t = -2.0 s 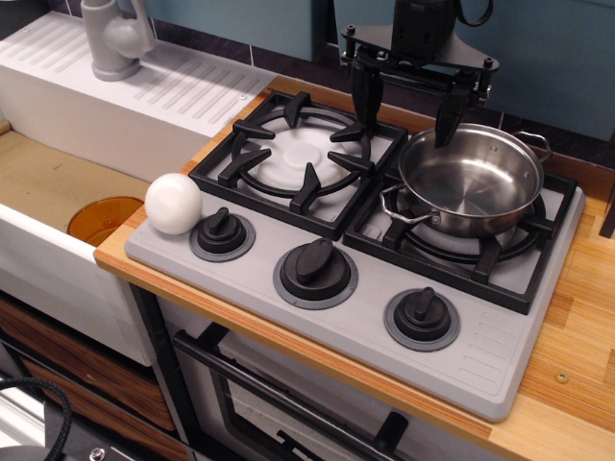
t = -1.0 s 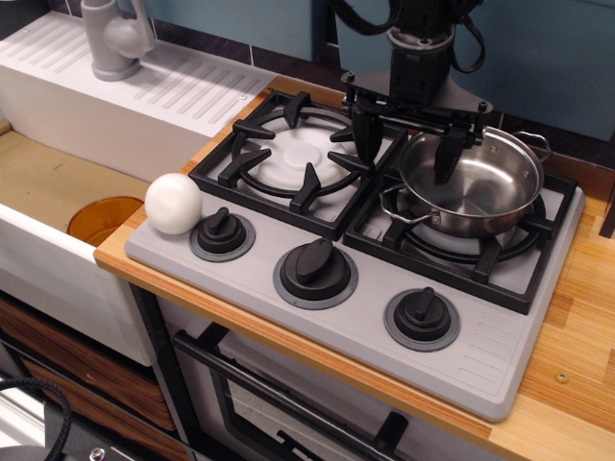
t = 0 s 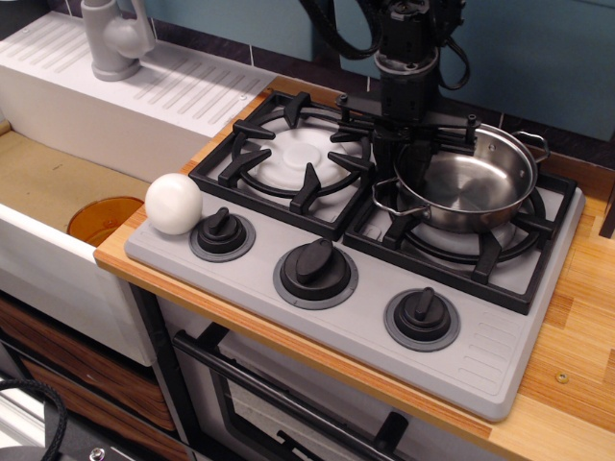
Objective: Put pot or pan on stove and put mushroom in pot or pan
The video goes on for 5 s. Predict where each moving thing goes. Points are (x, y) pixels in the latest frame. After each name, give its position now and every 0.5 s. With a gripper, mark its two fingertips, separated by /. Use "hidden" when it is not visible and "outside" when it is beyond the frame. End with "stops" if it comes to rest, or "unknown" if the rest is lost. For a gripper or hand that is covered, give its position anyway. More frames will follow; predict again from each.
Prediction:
steel pot: (464, 178) (458, 157) (446, 121) (377, 96) (323, 87) (303, 117) (302, 123) (303, 123) (308, 124) stops
black robot gripper: (384, 181)/(412, 190) (382, 150)/(402, 157) (376, 100)/(395, 107) (312, 80)/(331, 86) (262, 75)/(281, 82) (242, 111)/(264, 119) (235, 120)/(280, 134) (227, 103)/(287, 117) (223, 77)/(286, 93) (219, 69)/(282, 85) (198, 58)/(263, 79)

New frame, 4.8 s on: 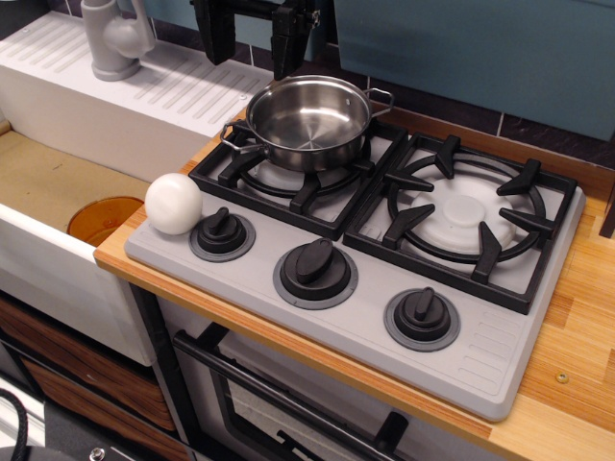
white toy mushroom: (173, 204) (173, 204) (173, 204) (173, 204) (173, 204) (170, 203) (166, 202) (166, 200) (167, 182) (169, 123) (224, 76)
black robot gripper: (216, 64)/(279, 80) (176, 60)/(243, 87) (155, 105)/(220, 131) (142, 140)/(206, 163) (135, 156)/(196, 176) (132, 173)/(191, 192) (132, 195)/(192, 212) (132, 215)/(193, 231) (132, 198)/(196, 213) (135, 140)/(202, 153) (187, 95)/(259, 104)

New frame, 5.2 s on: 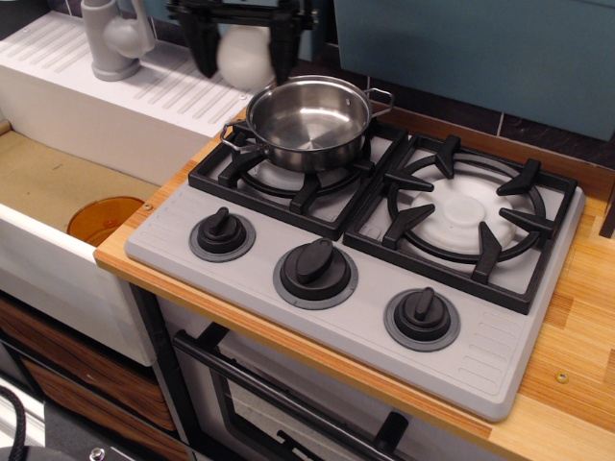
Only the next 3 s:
white toy mushroom: (246, 58) (275, 83) (305, 109) stops
black robot gripper: (209, 77)/(282, 85) (235, 85)/(308, 92) (261, 93)/(335, 99) (241, 84)/(319, 92) (224, 66)/(304, 77) (233, 51)/(314, 60) (281, 30)/(366, 37)

